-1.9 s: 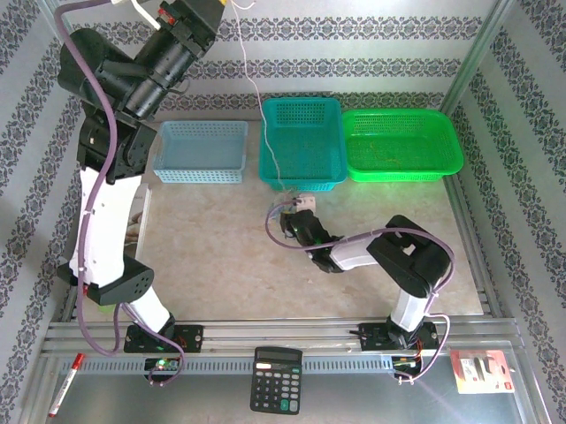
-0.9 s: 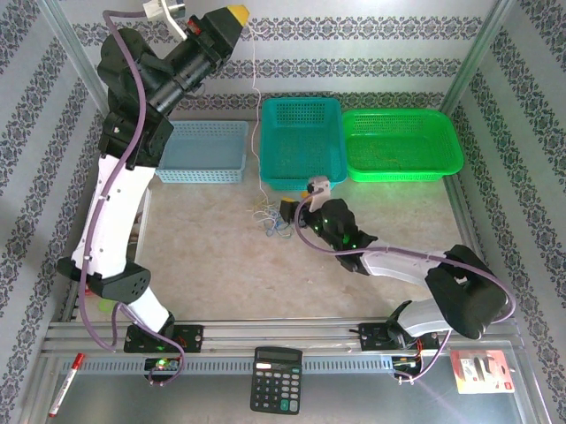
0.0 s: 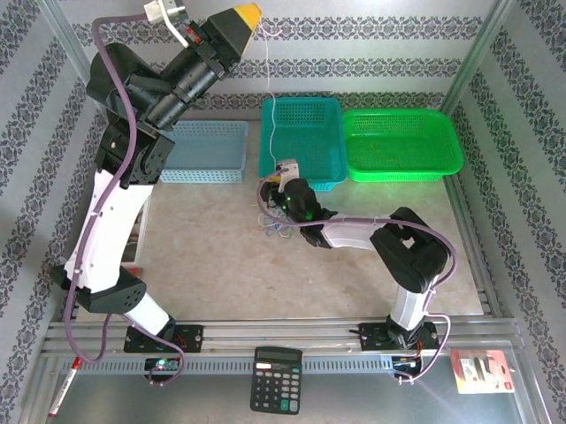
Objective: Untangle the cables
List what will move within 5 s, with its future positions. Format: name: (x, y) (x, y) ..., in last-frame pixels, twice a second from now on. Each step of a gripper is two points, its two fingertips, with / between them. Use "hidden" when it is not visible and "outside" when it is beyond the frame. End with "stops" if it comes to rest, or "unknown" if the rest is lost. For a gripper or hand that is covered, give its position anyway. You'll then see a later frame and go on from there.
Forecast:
white cable: (272, 110) (274, 102) (275, 98) (275, 94) (271, 94) (268, 93) (262, 95) (258, 95) (248, 102) (195, 110) (162, 109)
tangled cable bundle: (277, 222) (287, 227) (309, 223) (330, 218) (352, 217) (358, 218) (357, 218) (357, 217) (360, 215) (359, 214) (353, 215)
blue cable: (279, 225) (285, 228) (306, 223) (327, 219) (348, 217) (355, 218) (354, 218) (355, 216) (358, 214) (357, 212) (351, 213)
yellow cable: (272, 216) (298, 218) (320, 215) (342, 212) (366, 210) (371, 211) (368, 213) (366, 213) (367, 212) (364, 211) (358, 213)
robot's left gripper: (255, 10)/(255, 10) outside outside outside outside outside outside outside outside outside outside
robot's right gripper: (263, 180)/(271, 179) (306, 200)/(313, 201) (327, 216)/(345, 222) (345, 221)/(352, 224) (369, 216)/(370, 216) (376, 221)/(376, 221) (371, 218)/(374, 221) (376, 220)/(376, 220) (379, 216)/(379, 217) (379, 212)/(379, 213) (362, 213)/(362, 213)

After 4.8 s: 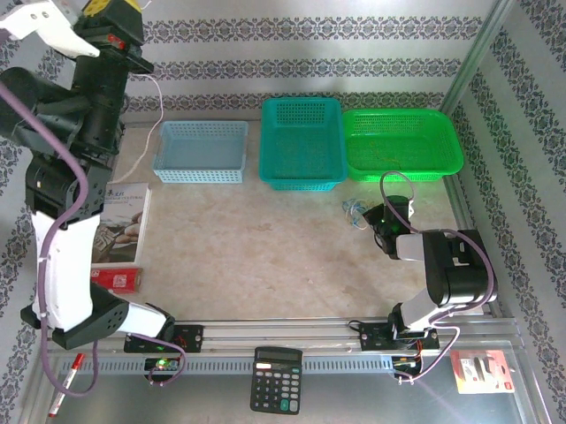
white cable: (154, 110) (173, 106) (192, 102) (205, 118) (209, 144) (210, 154) (208, 156) stops
tangled cable bundle: (357, 213) (346, 218) (334, 223) (327, 226) (321, 228) (318, 229) (316, 230) (315, 231) (302, 233) (289, 234) (290, 231)
blue cable: (356, 211) (345, 216) (335, 221) (328, 225) (322, 226) (319, 228) (318, 228) (316, 229) (304, 232) (293, 233) (293, 232)
yellow cable: (363, 210) (350, 216) (338, 222) (329, 225) (323, 226) (319, 228) (317, 228) (315, 229) (302, 231) (291, 230) (292, 228)
robot's left gripper: outside outside outside (167, 41)/(167, 41) (195, 114)/(195, 114) (195, 124)/(195, 124) (185, 140)/(208, 136) (179, 126)/(208, 121) (184, 138)/(212, 132) (197, 169)/(224, 160) (235, 199)/(260, 196)
robot's right gripper: (372, 212)/(372, 213) (347, 216)/(347, 216) (345, 220)/(346, 220) (343, 222)/(343, 222) (333, 221)/(333, 222) (328, 222)/(328, 222) (327, 222)/(327, 222) (325, 223)/(325, 223) (312, 221)/(312, 221) (297, 213)/(310, 215) (328, 207)/(340, 211)

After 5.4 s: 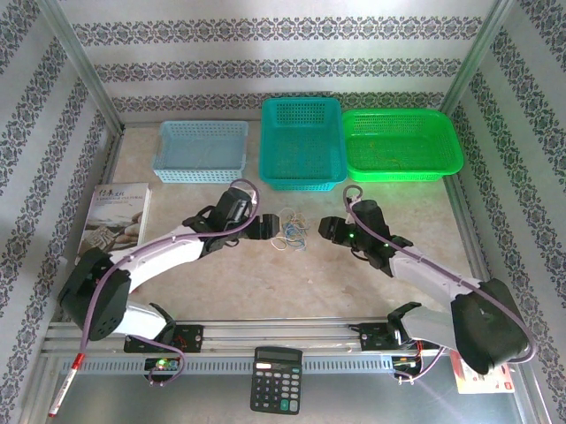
tangled cable bundle: (290, 231) (290, 231) (286, 231) (277, 229) (274, 228) (272, 228) (273, 228) (274, 228) (279, 227) (286, 230) (288, 228)
blue cable: (293, 232) (293, 232) (289, 232) (279, 231) (278, 231) (276, 231) (276, 231) (279, 230) (287, 226) (295, 223) (296, 213)
yellow cable: (292, 228) (292, 228) (287, 227) (275, 226) (272, 225) (270, 225) (270, 225) (270, 227) (269, 230) (276, 233) (279, 232)
robot's left gripper: (254, 223)/(276, 224) (271, 217)/(284, 218) (271, 215)/(271, 215) (262, 208)/(262, 208) (261, 205)/(261, 205) (258, 203)/(258, 203) (256, 205)/(256, 205) (254, 208)/(254, 208) (240, 210)/(257, 209) (243, 206)/(268, 210) (265, 211)/(285, 220)
robot's right gripper: (321, 224)/(330, 227) (313, 231)/(322, 233) (301, 224)/(310, 226) (297, 221)/(307, 222) (294, 227)/(304, 228) (284, 241)/(297, 240) (286, 239)/(297, 237) (293, 240)/(293, 240) (296, 210)/(296, 210) (296, 190)/(297, 190) (295, 175)/(296, 175)

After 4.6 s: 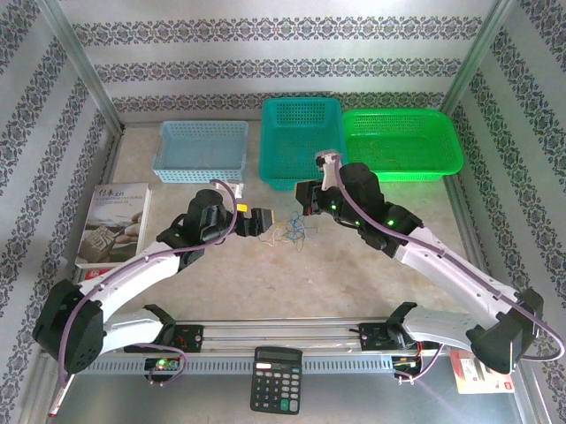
tangled cable bundle: (287, 231) (288, 227) (287, 229) (286, 234) (287, 239) (287, 244) stops
blue cable: (296, 223) (296, 211) (295, 197) (305, 169) (329, 123) (354, 77) (327, 80) (307, 92) (304, 116) (305, 141) (306, 147)
robot's left gripper: (248, 208)/(271, 213) (269, 212)/(289, 221) (285, 208)/(299, 214) (280, 233)/(288, 236) (278, 236)/(286, 238) (276, 239)/(285, 241) (278, 219)/(294, 224) (266, 203)/(287, 209) (250, 197)/(274, 201) (248, 200)/(273, 201) (245, 217)/(269, 213)
robot's right gripper: (296, 186)/(296, 186) (295, 175)/(295, 175) (290, 176)/(290, 176) (316, 127)/(316, 127) (350, 80)/(350, 80) (366, 22)/(366, 22) (336, 31)/(336, 31) (313, 45)/(313, 45) (292, 94)/(304, 99) (301, 109)/(315, 111) (286, 204)/(300, 201)

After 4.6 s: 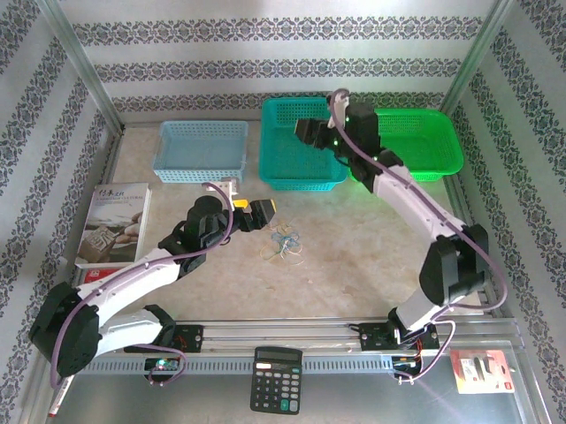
yellow cable: (279, 243) (279, 243) (279, 243) (279, 243) (276, 240) (272, 235) (269, 218) (269, 215) stops
robot's left gripper: (248, 202)/(272, 202) (246, 221)/(269, 217) (248, 241)/(265, 241) (257, 248)/(270, 250) (264, 247)/(269, 247) (262, 239)/(262, 239) (258, 217)/(258, 217) (260, 209)/(260, 209) stops
robot's right gripper: (298, 124)/(312, 124) (288, 218)/(302, 215) (297, 222)/(311, 221) (285, 227)/(299, 224) (281, 232)/(295, 230) (285, 234)/(297, 233) (290, 238)/(301, 238) (291, 227)/(303, 226) (296, 195)/(307, 195) (276, 198)/(286, 198) (274, 202)/(274, 202)

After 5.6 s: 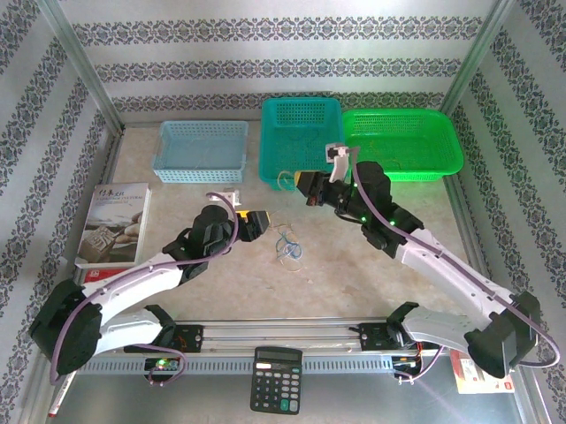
yellow cable: (287, 182) (287, 190) (287, 199) (285, 202) (287, 190) (305, 167) (326, 141) (346, 123) (365, 133) (378, 145) (380, 153)
robot's left gripper: (251, 213)/(267, 213) (258, 204)/(277, 217) (284, 204)/(298, 223) (290, 208)/(301, 223) (299, 209)/(302, 212) (302, 211)/(303, 212) (300, 216)/(303, 219) (289, 220)/(300, 230) (276, 202)/(299, 219) (271, 195)/(296, 209) (269, 193)/(295, 205)
robot's right gripper: (296, 175)/(296, 175) (303, 178)/(304, 178) (295, 190)/(295, 190) (286, 194)/(286, 194) (292, 181)/(292, 181) (307, 155)/(308, 155) (341, 123)/(341, 123) (368, 102)/(368, 102) (384, 97)/(384, 97) (396, 98)/(402, 103) (387, 103)/(399, 111)

